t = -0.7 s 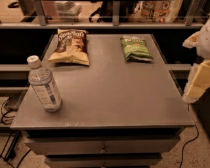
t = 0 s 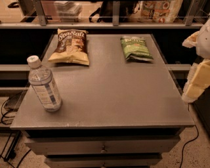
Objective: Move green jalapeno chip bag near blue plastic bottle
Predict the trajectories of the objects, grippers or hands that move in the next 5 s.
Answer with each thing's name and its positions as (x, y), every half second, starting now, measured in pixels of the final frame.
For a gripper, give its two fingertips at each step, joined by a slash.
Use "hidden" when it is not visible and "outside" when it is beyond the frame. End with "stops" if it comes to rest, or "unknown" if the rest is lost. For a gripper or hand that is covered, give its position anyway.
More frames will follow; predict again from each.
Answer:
green jalapeno chip bag: (136, 49) (136, 49) (136, 49) (136, 49) (136, 49) (136, 49) (136, 49) (136, 49) (134, 49) (132, 48) (131, 48)
robot gripper: (186, 99)/(183, 44) (175, 87)/(178, 36) (169, 80)/(175, 32) (166, 75)/(173, 31) (157, 71)/(168, 32) (146, 67)/(161, 36) (137, 65)/(155, 40) (132, 63)/(150, 43) (132, 60)/(145, 45) (133, 55)/(139, 49) (135, 50)/(138, 48)

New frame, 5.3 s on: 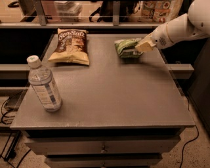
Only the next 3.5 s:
green jalapeno chip bag: (129, 48) (124, 48) (121, 48) (111, 56) (100, 66) (90, 78) (80, 89) (79, 92)
robot gripper: (135, 48)/(137, 45) (131, 43)/(134, 40) (130, 42)/(132, 38) (121, 49)/(124, 45) (112, 58)/(115, 53) (101, 71)/(104, 66) (91, 84)/(93, 79) (90, 88)/(93, 83)

